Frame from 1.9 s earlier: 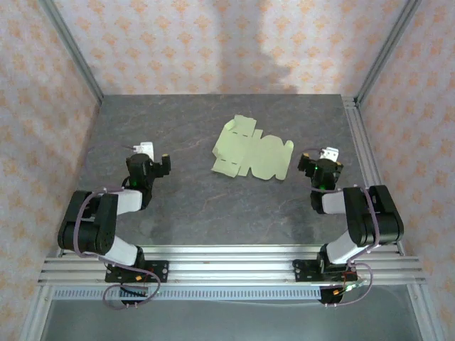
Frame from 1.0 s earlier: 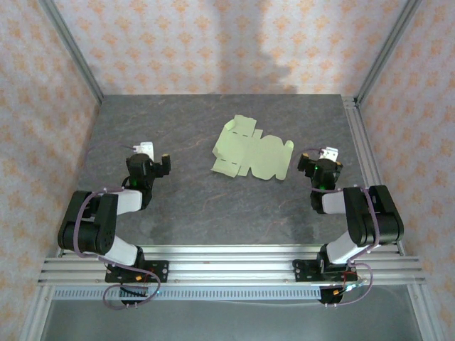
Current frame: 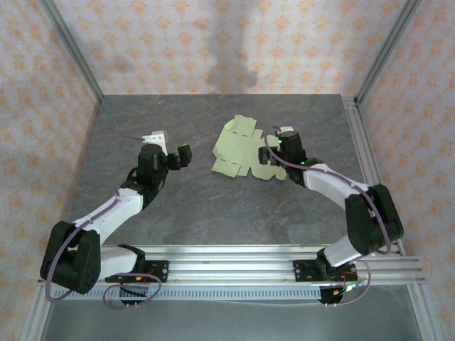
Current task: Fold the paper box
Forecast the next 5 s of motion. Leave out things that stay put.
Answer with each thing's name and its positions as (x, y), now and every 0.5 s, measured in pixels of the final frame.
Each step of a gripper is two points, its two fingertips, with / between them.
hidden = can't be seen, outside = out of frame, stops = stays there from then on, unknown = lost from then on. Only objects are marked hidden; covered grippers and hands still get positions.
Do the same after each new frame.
light green paper box blank: (251, 150) (250, 150) (245, 151) (237, 157) (237, 157) (241, 154) (257, 145) (264, 149) (263, 151) (262, 151) (254, 158)
robot's left gripper: (161, 149)/(185, 146) (161, 152)/(183, 146) (157, 157)/(178, 148) (168, 155)/(189, 147) (177, 155)/(199, 148) (178, 159)/(200, 152) (180, 159)/(202, 152) (182, 158)/(204, 151) (222, 152)/(244, 147) (247, 166)/(268, 158) (235, 176)/(257, 170)
robot's right gripper: (265, 151)/(289, 149) (252, 163)/(274, 164) (245, 169)/(264, 172) (236, 168)/(259, 168) (268, 155)/(281, 157) (273, 161)/(278, 161) (282, 163)/(282, 163) (265, 164)/(273, 169) (299, 144)/(314, 155) (306, 154)/(326, 165) (284, 156)/(306, 161)

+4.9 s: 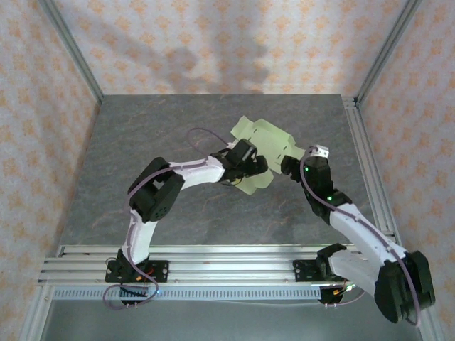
light green paper box blank: (259, 154) (232, 173) (227, 176) (225, 177) (224, 176) (224, 179) (223, 180) (220, 176) stops
robot's left gripper: (241, 173)/(262, 166) (212, 189)/(234, 191) (204, 192)/(225, 195) (203, 192)/(225, 195) (206, 184)/(227, 187) (201, 151)/(223, 150) (222, 137)/(238, 132) (235, 144)/(249, 139) (235, 146)/(250, 141) (208, 152)/(228, 147) (200, 166)/(220, 161)
robot's right gripper: (289, 158)/(310, 164) (265, 155)/(286, 151) (250, 154)/(263, 149) (249, 156)/(252, 155) (251, 155)/(251, 155) (253, 160)/(253, 160) (252, 159)/(252, 159) (251, 156)/(251, 156) (250, 154)/(250, 154) (248, 162)/(257, 159) (254, 168)/(263, 166)

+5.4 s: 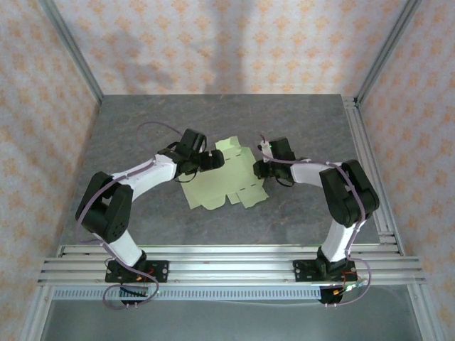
robot's left gripper: (199, 165)/(220, 160) (194, 163)/(215, 156) (204, 151)/(225, 146) (209, 156)/(227, 152) (214, 155)/(231, 150) (217, 165)/(234, 160) (216, 165)/(234, 162) (217, 160)/(235, 158) (214, 164)/(234, 160) (197, 149)/(219, 145) (200, 156)/(220, 152)
robot's right gripper: (255, 169)/(257, 168) (256, 167)/(256, 167) (254, 165)/(254, 165) (254, 164)/(254, 164) (254, 165)/(254, 165) (254, 167)/(254, 167) (253, 167)/(254, 166) (253, 168)/(253, 168) (253, 167)/(253, 167) (255, 159)/(255, 159) (251, 157)/(252, 156)

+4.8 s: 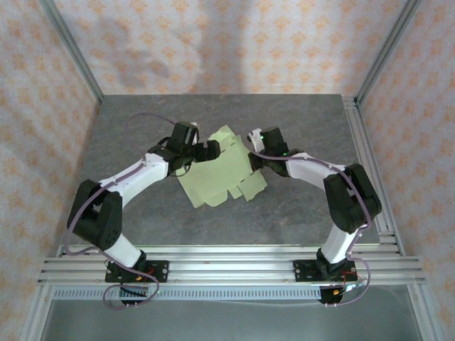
light green paper box blank: (220, 169) (221, 170) (217, 175) (212, 177) (210, 177) (211, 177) (212, 177) (215, 178) (218, 180) (221, 182) (222, 183)
robot's left gripper: (193, 153)/(216, 149) (207, 156)/(226, 151) (207, 155)/(225, 149) (190, 155)/(210, 148) (188, 157)/(209, 151) (188, 157)/(209, 150) (188, 157)/(209, 150) (184, 157)/(204, 149) (174, 155)/(194, 146) (171, 151)/(186, 140) (183, 146)/(198, 138)
robot's right gripper: (251, 156)/(252, 156) (251, 158)/(251, 158) (247, 159)/(248, 159) (239, 166)/(242, 165) (239, 166)/(243, 165) (242, 168)/(242, 168) (242, 167)/(243, 167) (245, 163)/(246, 163) (245, 159)/(245, 159) (243, 160)/(244, 160) (241, 159)/(241, 159)

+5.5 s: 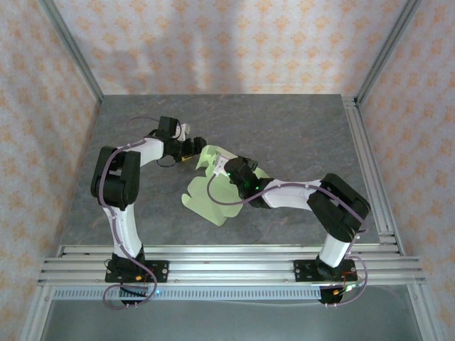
robot's left gripper: (191, 155)/(206, 148) (190, 163)/(206, 157) (187, 163)/(203, 158) (187, 162)/(203, 158) (186, 164)/(203, 160) (190, 165)/(205, 161) (193, 163)/(206, 159) (194, 161)/(206, 158) (194, 160)/(207, 158) (199, 156)/(210, 158) (199, 162)/(210, 163)
robot's right gripper: (241, 159)/(241, 158) (239, 157)/(239, 156) (238, 152)/(238, 151) (235, 150)/(235, 150) (235, 149)/(235, 149) (234, 152)/(234, 152) stops

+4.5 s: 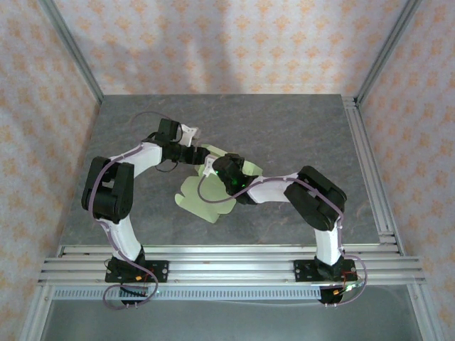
light green paper box blank: (217, 183) (220, 181) (217, 179) (216, 182) (217, 182) (217, 181) (219, 178) (219, 176) (217, 175) stops
robot's left gripper: (199, 156)/(210, 158) (199, 162)/(210, 163) (184, 157)/(199, 158) (183, 163)/(202, 164) (182, 162)/(200, 162) (177, 161)/(196, 161) (175, 160)/(194, 159) (175, 150)/(197, 150) (166, 152)/(187, 149) stops

